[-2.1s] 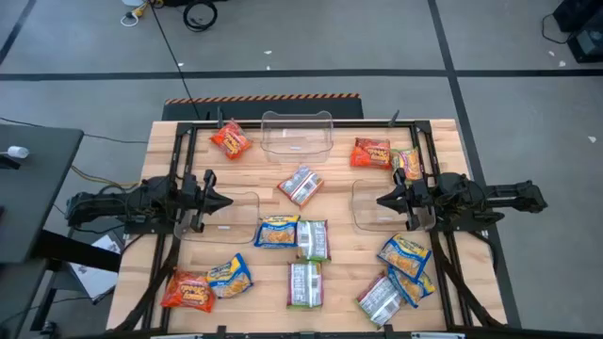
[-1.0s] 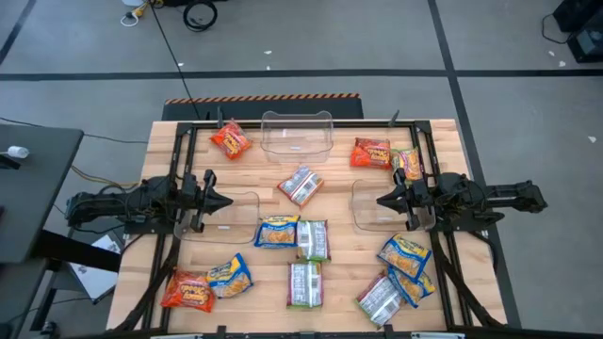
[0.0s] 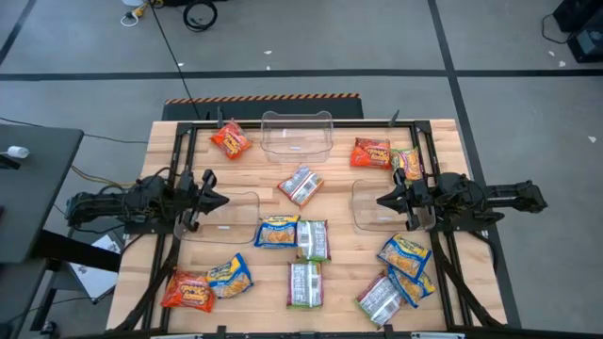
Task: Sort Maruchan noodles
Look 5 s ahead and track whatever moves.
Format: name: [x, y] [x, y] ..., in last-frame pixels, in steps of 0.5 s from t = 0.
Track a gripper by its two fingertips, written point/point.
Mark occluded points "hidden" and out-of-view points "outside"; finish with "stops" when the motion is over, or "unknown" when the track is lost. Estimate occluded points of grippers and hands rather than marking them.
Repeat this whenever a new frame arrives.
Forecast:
red noodle packet: [231, 139] [231, 139] [231, 139] [232, 139] [233, 139] [234, 138] [240, 138] [233, 138] [205, 178] [194, 219] [188, 216]
robot's left gripper: [229, 201]/[229, 202] [235, 202]/[235, 202] [235, 156]/[235, 156] [210, 150]/[217, 145] [217, 153]/[226, 145] [224, 148]/[231, 139] [232, 142]/[233, 141] [224, 139]/[224, 139] [206, 187]/[206, 187] [191, 211]/[192, 212] [184, 210]/[185, 210]

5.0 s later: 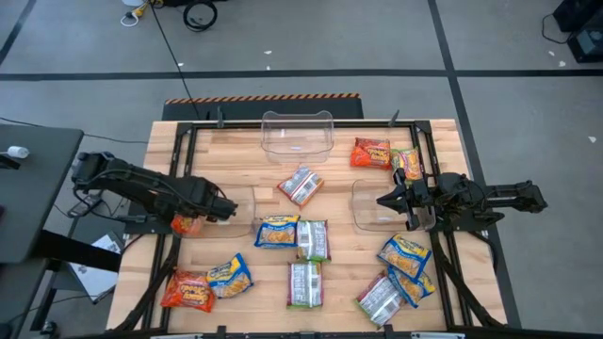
robot's left gripper: [184, 210]/[185, 210] [186, 209]/[190, 210] [187, 207]/[191, 209] [203, 225]/[206, 227] [207, 304]/[208, 307] [191, 321]/[192, 323] [181, 308]/[180, 321] [189, 296]/[189, 310] [183, 294]/[183, 308] [182, 290]/[183, 304] [189, 294]/[188, 308]

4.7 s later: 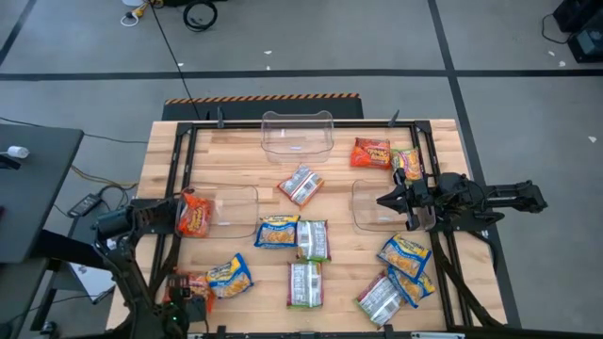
red noodle packet: [189, 291] [188, 291] [187, 292] [190, 289] [210, 271] [215, 251] [209, 229] [203, 207] [203, 210] [205, 213] [209, 212]
robot's left gripper: [185, 295]/[184, 309] [188, 291]/[187, 305] [185, 297]/[185, 297] [189, 296]/[189, 296] [216, 277]/[215, 278] [212, 233]/[211, 233] [201, 197]/[201, 197] [192, 200]/[191, 200] [194, 209]/[193, 209] [195, 210]/[195, 210] [202, 207]/[201, 207]

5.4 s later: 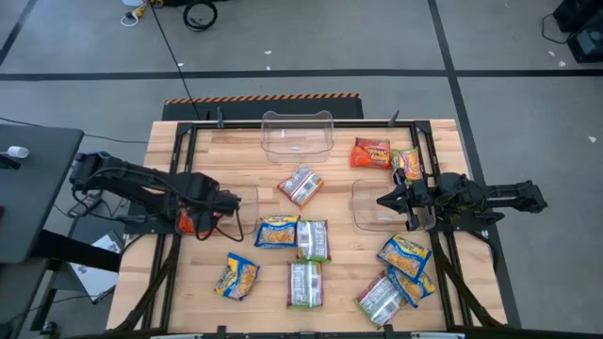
red noodle packet: [301, 186] [301, 186] [301, 186] [301, 186] [301, 186] [302, 187] [307, 188] [303, 196] [258, 207] [229, 210] [230, 209]
robot's left gripper: [204, 207]/[199, 208] [213, 206]/[207, 210] [283, 181]/[283, 188] [293, 171]/[299, 182] [287, 171]/[298, 176] [292, 178]/[301, 180] [304, 182]/[305, 182] [305, 191]/[305, 191] [255, 210]/[255, 210] [220, 208]/[220, 208] [235, 208]/[235, 208]

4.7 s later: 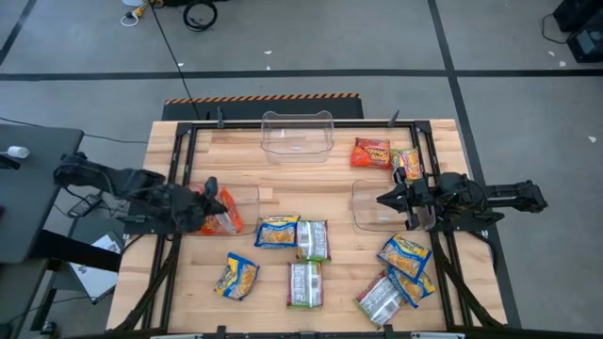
red noodle packet: [370, 153] [370, 153] [370, 153] [370, 153] [370, 153] [370, 153] [370, 153] [370, 153] [371, 150] [341, 145] [312, 141]
robot's left gripper: [229, 211]/[229, 211] [234, 210]/[234, 210] [219, 210]/[219, 210] [219, 207]/[219, 207] [220, 203]/[218, 207] [221, 194]/[219, 203] [227, 174]/[230, 183] [231, 175]/[233, 184] [238, 169]/[241, 179] [265, 176]/[266, 187] [283, 157]/[295, 175]
robot's right gripper: [377, 200]/[376, 198] [376, 193]/[376, 191] [380, 188]/[380, 186] [380, 177]/[380, 175] [366, 166]/[367, 164] [363, 155]/[369, 149] [367, 156]/[372, 150] [367, 160]/[372, 154] [370, 147]/[370, 147] [351, 130]/[351, 130] [309, 139]/[309, 139]

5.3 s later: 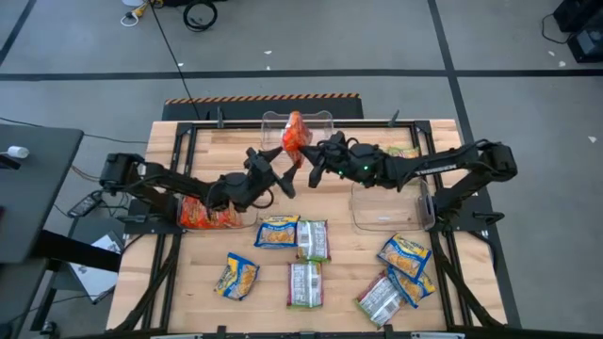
red noodle packet: [296, 138] [294, 142] [284, 154] [259, 181] [238, 196] [233, 204] [238, 206] stops
robot's left gripper: [286, 145]/[301, 159] [287, 141]/[301, 154] [281, 148]/[288, 154] [238, 192]/[246, 197] [230, 198]/[237, 200] [229, 205]/[239, 208] [223, 197]/[233, 204] [243, 211]/[246, 225] stops
robot's right gripper: [298, 147]/[298, 147] [295, 155]/[295, 155] [303, 152]/[306, 145] [331, 185]/[334, 176] [340, 232]/[341, 223] [329, 272]/[328, 262] [309, 270]/[308, 258] [328, 256]/[323, 245] [335, 245]/[325, 238] [334, 246]/[326, 242] [320, 249]/[315, 243]

